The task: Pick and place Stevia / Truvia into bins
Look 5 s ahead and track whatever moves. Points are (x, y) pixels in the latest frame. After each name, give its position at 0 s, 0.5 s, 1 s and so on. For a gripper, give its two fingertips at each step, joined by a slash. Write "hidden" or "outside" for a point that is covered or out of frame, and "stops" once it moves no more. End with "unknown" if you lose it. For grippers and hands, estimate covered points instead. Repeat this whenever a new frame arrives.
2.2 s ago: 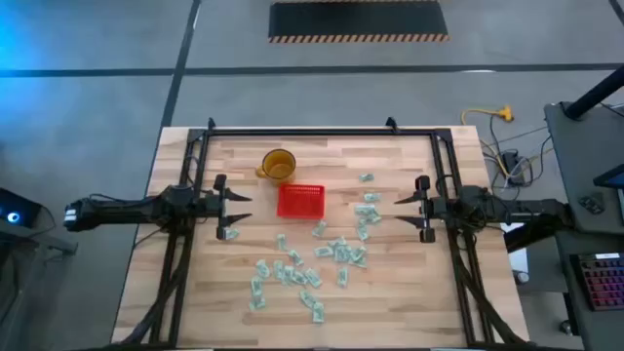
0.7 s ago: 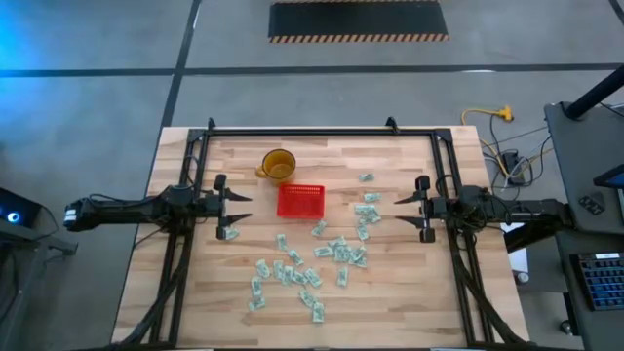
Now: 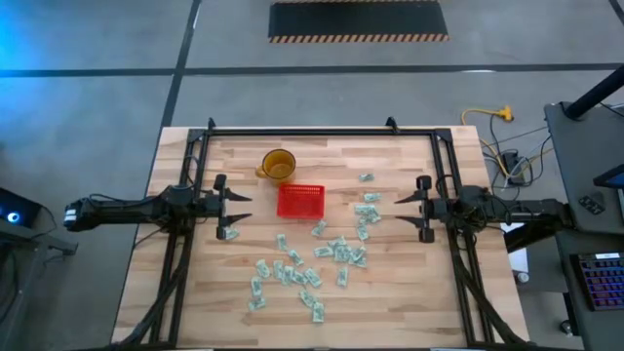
robot's left gripper: (253, 203)/(252, 215) (253, 203)/(252, 215) (253, 203)/(253, 215) (249, 191)/(249, 203) (252, 216)/(249, 227) (262, 212)/(263, 222) (238, 219)/(241, 230) (228, 221)/(232, 231) (231, 227)/(234, 237) (232, 233)/(233, 235) (251, 235)/(251, 236)
robot's right gripper: (395, 216)/(394, 204) (396, 215)/(394, 204) (401, 201)/(400, 190) (397, 204)/(397, 192) (399, 207)/(398, 196) (400, 207)/(399, 196) (401, 213)/(398, 202) (395, 216)/(393, 205) stops

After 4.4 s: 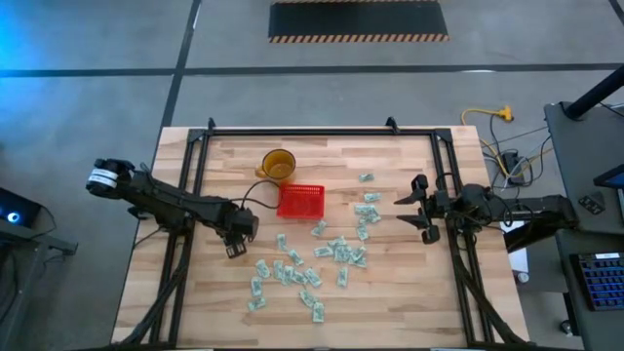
robot's left gripper: (232, 231)/(234, 236) (242, 233)/(242, 235) (291, 221)/(291, 223) (294, 200)/(294, 201) (291, 194)/(293, 203) (276, 198)/(278, 207) (268, 206)/(269, 215) stops
robot's right gripper: (396, 216)/(394, 204) (396, 215)/(394, 204) (396, 215)/(394, 203) (395, 215)/(393, 204) (384, 199)/(387, 189) (375, 191)/(377, 182) (361, 176)/(362, 169) (364, 181)/(366, 172) (364, 182)/(366, 175) (363, 182)/(363, 181) (346, 192)/(346, 192)

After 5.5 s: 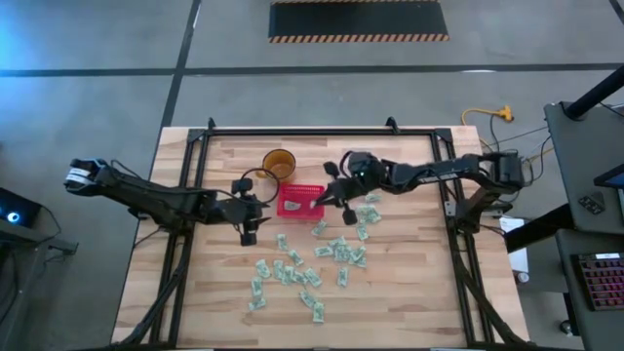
green sweetener packet: (282, 242) (282, 242) (282, 242) (282, 242) hidden hidden hidden (293, 197) (293, 192) (300, 201) (301, 203)
robot's left gripper: (269, 207)/(270, 216) (271, 210)/(271, 219) (271, 220)/(271, 229) (279, 239)/(277, 248) (283, 241)/(281, 249) (279, 244)/(278, 246) (289, 242)/(289, 243) (297, 201)/(297, 202) (297, 194)/(297, 195) (295, 191)/(296, 200) (293, 199)/(293, 210)
robot's right gripper: (314, 202)/(314, 202) (312, 198)/(312, 197) (312, 202)/(310, 194) (332, 214)/(330, 206) (346, 215)/(344, 209) (353, 212)/(352, 208) (365, 201)/(366, 198) (367, 200)/(368, 197) (372, 204)/(372, 201) (372, 205)/(373, 202) (373, 199)/(375, 195)

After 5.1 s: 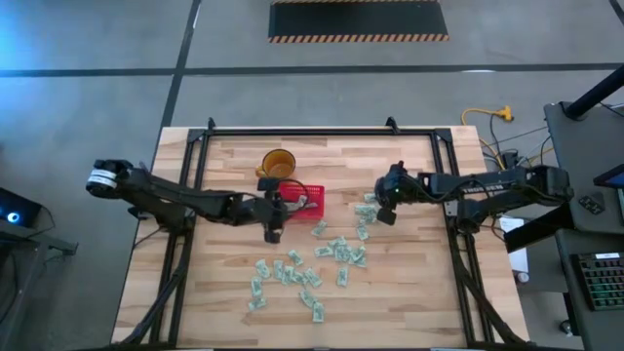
green sweetener packet: (371, 197) (371, 197) (371, 197) (371, 197) hidden (339, 187) (314, 192) (307, 199) (300, 206) stops
robot's left gripper: (293, 201)/(293, 212) (286, 218)/(285, 230) (281, 229)/(279, 241) (279, 235)/(277, 248) (270, 234)/(268, 246) (255, 237)/(256, 248) (255, 239)/(256, 250) (255, 239)/(255, 250) (256, 242)/(256, 253) (261, 256)/(260, 266) (263, 262)/(262, 272)
robot's right gripper: (374, 198)/(375, 194) (372, 203)/(373, 195) (371, 201)/(373, 195) (372, 197)/(372, 197) (363, 190)/(363, 190) (337, 188)/(337, 188) (310, 191)/(310, 191) (300, 198)/(300, 195) (311, 202)/(311, 193) (333, 211)/(332, 204) (347, 210)/(346, 204)

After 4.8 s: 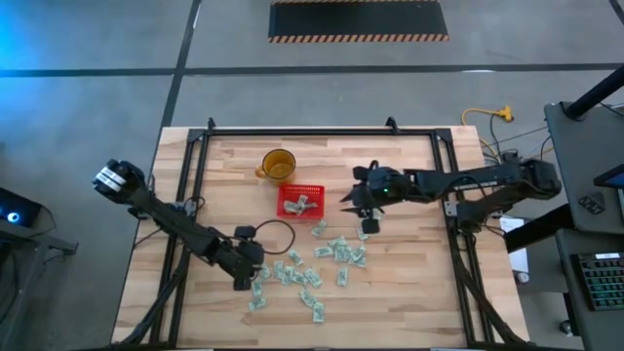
green sweetener packet: (262, 268) (263, 271) (272, 262) (279, 232) (290, 212) (294, 205) (291, 207) stops
robot's left gripper: (262, 257)/(262, 268) (263, 263)/(262, 271) (268, 262)/(268, 263) (281, 224)/(281, 225) (290, 202)/(290, 203) (290, 196)/(291, 199) (289, 193)/(291, 202) (289, 195)/(291, 204) (285, 207)/(286, 217) (270, 229)/(270, 241) (266, 236)/(266, 248)
robot's right gripper: (342, 210)/(341, 203) (347, 211)/(346, 206) (347, 211)/(347, 207) (350, 212)/(350, 208) (350, 212)/(350, 209) (355, 216)/(355, 212) (362, 221)/(362, 216) (366, 211)/(366, 207) (364, 212)/(365, 209) (365, 210)/(365, 210) (360, 206)/(360, 206)

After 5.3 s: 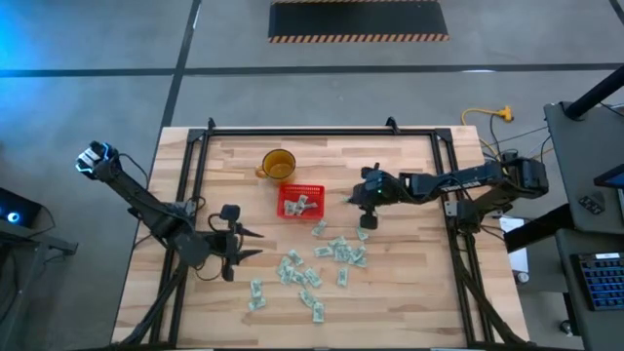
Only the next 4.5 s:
green sweetener packet: (348, 200) (338, 196) (329, 192) (313, 197) (302, 204) (306, 213) stops
robot's left gripper: (263, 237)/(262, 248) (256, 247)/(255, 258) (256, 247)/(255, 258) (257, 247)/(255, 258) (257, 246)/(256, 257) (268, 250)/(266, 261) (292, 252)/(291, 262) (295, 250)/(293, 260) (296, 248)/(294, 257) (294, 253)/(294, 256)
robot's right gripper: (348, 201)/(348, 201) (334, 195)/(334, 195) (330, 195)/(330, 195) (309, 203)/(309, 203) (305, 204)/(305, 201) (317, 210)/(316, 203) (332, 215)/(331, 210) (336, 217)/(336, 213) stops

